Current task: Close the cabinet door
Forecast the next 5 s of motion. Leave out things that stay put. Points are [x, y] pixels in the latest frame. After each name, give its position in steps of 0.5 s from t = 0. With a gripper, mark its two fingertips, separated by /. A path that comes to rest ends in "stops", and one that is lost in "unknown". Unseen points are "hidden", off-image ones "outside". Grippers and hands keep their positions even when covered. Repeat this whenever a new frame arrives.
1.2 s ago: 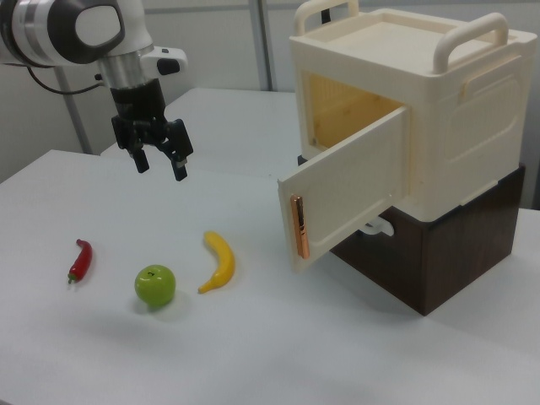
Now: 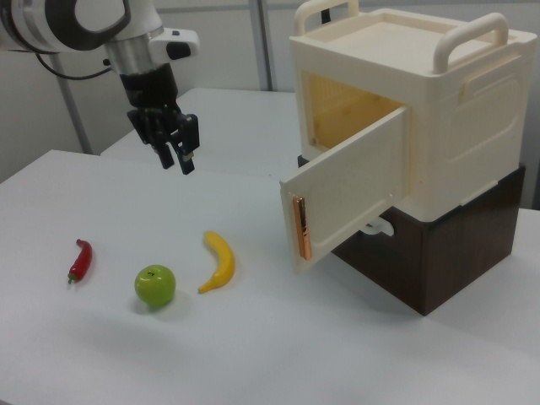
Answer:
cream cabinet door with copper handle: [348, 186] [348, 186] [348, 186] [348, 186] [344, 178] [336, 162] [328, 145] [340, 140] [353, 135] stops
gripper: [190, 171]/[170, 166] [200, 164]/[200, 164] [241, 150]/[240, 150] [303, 141]/[303, 140] [338, 171]/[337, 171] [332, 148]/[331, 147] [338, 127]/[337, 127] [354, 116]/[353, 116] [325, 123]/[323, 122] [222, 138]/[219, 136] [159, 158]/[155, 157]

